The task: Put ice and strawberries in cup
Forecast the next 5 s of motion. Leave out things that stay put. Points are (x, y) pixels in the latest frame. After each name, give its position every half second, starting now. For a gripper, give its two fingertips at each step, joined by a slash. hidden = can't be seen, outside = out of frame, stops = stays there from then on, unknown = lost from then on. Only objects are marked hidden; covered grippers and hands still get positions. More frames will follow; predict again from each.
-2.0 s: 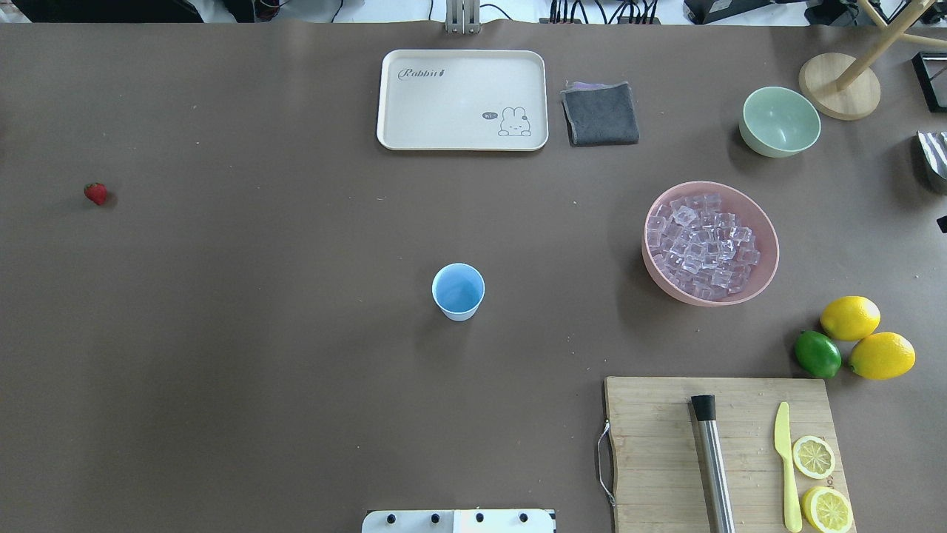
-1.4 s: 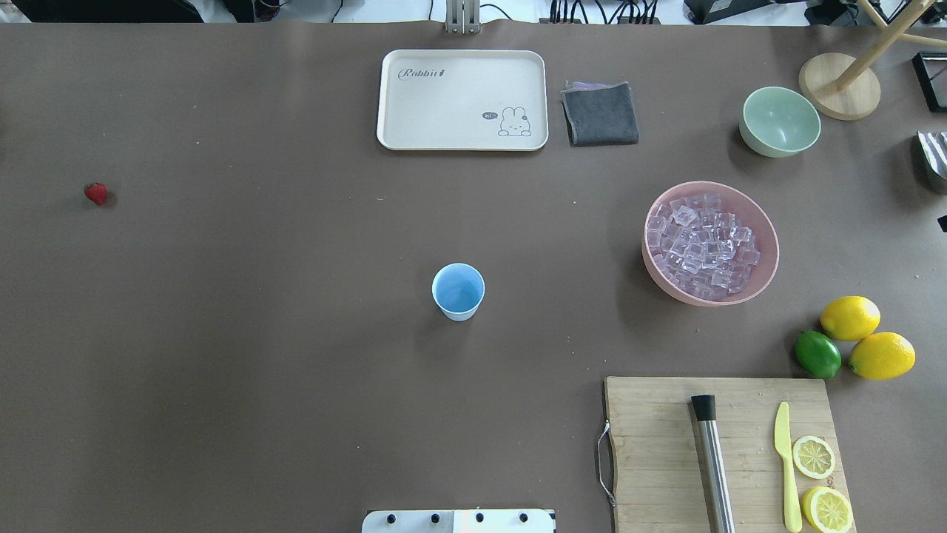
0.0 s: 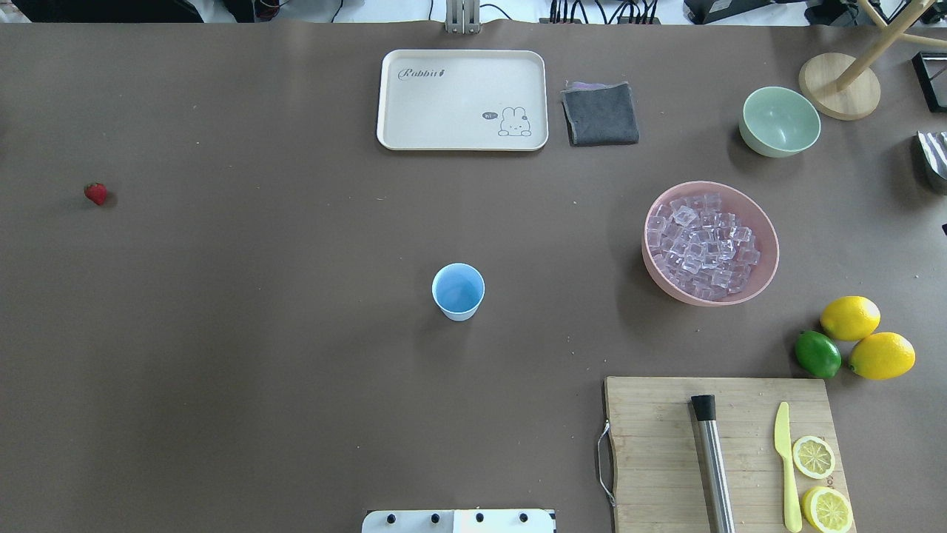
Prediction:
robot's right gripper: outside (931, 220)/outside (867, 200)/(921, 208) (765, 200)/(817, 200) (737, 190)/(791, 212) (733, 184)/(781, 218) (736, 175)/(769, 223) (754, 177)/(766, 225) (754, 180)/(755, 226) (736, 208)/(738, 251) (750, 230)/(753, 272)

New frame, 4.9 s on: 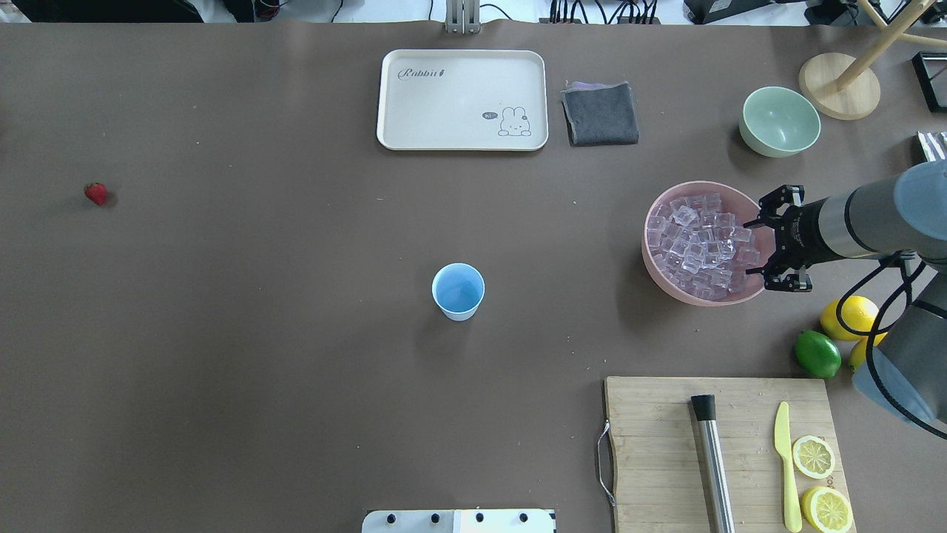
clear ice cube: (741, 234) (741, 234) (741, 234) (741, 234) (741, 234) (741, 234) (735, 231) (712, 220) (655, 226) (540, 260) (479, 278)
robot's right gripper: (746, 227)/(749, 269) (749, 230)/(752, 272) (743, 217)/(745, 260) (744, 213)/(747, 255) (743, 212)/(746, 254) (741, 214)/(744, 252) (737, 226)/(738, 240) (742, 211)/(742, 225) (635, 211)/(638, 226) (508, 256)/(513, 271) (462, 270)/(467, 286)

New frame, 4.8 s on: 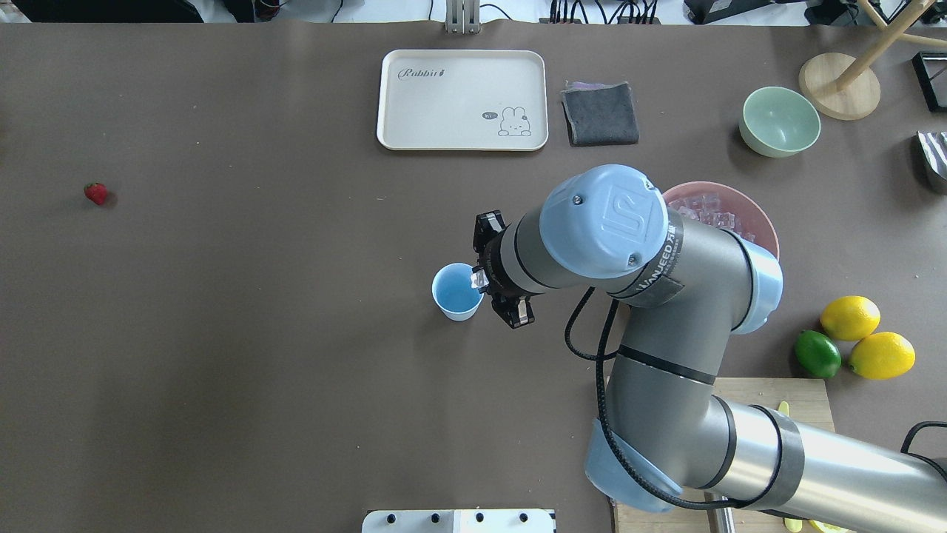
clear ice cube: (479, 278) hidden hidden hidden hidden (457, 301) stops
robot's right gripper: (479, 271)/(484, 287) (453, 272)/(458, 287) (453, 279)/(459, 295) (453, 269)/(468, 302) (525, 224)/(550, 247) (601, 196)/(633, 201) (651, 189)/(684, 178) (661, 209)/(695, 187) (666, 223)/(696, 198) (665, 222)/(693, 199) (672, 217)/(694, 199)

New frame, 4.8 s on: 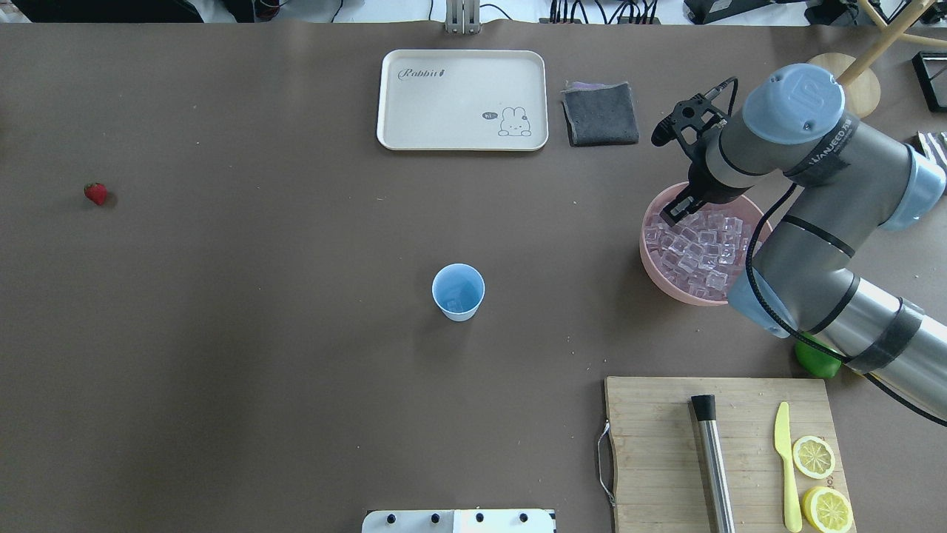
robot's right gripper: (669, 219)/(693, 200) (681, 209)/(690, 202) (690, 198)/(691, 198) (697, 204)/(703, 201) (693, 233)/(729, 218) (695, 250)/(732, 237) (690, 258)/(736, 243) (690, 264)/(732, 250) (695, 268)/(735, 254) (701, 270)/(738, 257) (703, 261)/(726, 254)

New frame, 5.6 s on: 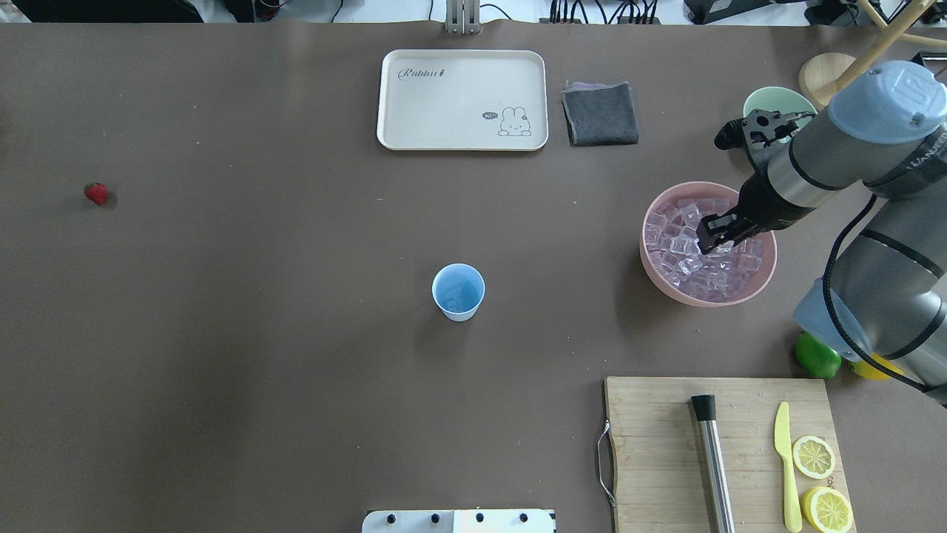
clear ice cube: (721, 247) (625, 237) (525, 264) (478, 289) (472, 292) (467, 294) stops
robot's left gripper: outside outside outside outside outside outside outside outside (39, 182)/(88, 183) (55, 187)/(101, 190) (67, 193)/(107, 196)
robot's right gripper: (700, 247)/(723, 241) (605, 237)/(631, 233) (495, 265)/(523, 263) (454, 291)/(482, 289) (443, 288)/(472, 286) (429, 287)/(482, 284) (470, 246)/(531, 244) (595, 185)/(657, 183) (683, 178)/(745, 172) (704, 182)/(766, 175) (705, 182)/(767, 175)

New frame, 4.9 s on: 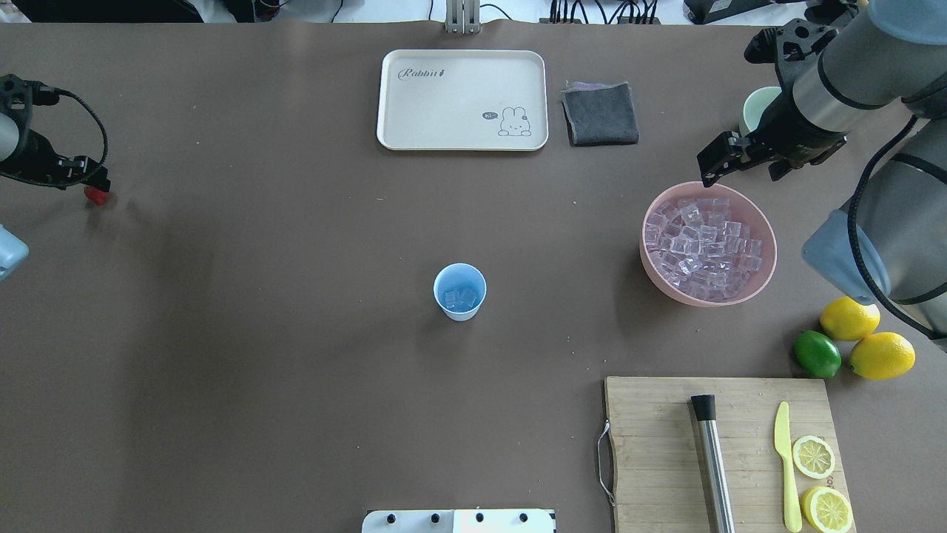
red strawberry: (96, 194) (96, 194) (106, 188) (132, 172) (238, 195) (367, 251) (424, 275) (444, 281) (464, 288) stops
robot's left gripper: (64, 192)/(106, 194) (74, 197)/(110, 199) (83, 199)/(107, 200) (115, 179)/(132, 178) (224, 195)/(243, 188) (362, 257)/(382, 250) (433, 275)/(454, 268) (446, 285)/(469, 277) (375, 251)/(434, 239) (145, 144)/(209, 151) outside
robot's right gripper: (705, 182)/(767, 175) (704, 182)/(766, 175) (703, 181)/(765, 175) (717, 174)/(779, 167) (762, 167)/(824, 156) (798, 167)/(860, 155) (819, 175)/(881, 162) (825, 174)/(887, 160) (845, 164)/(908, 151) (915, 154)/outside outside

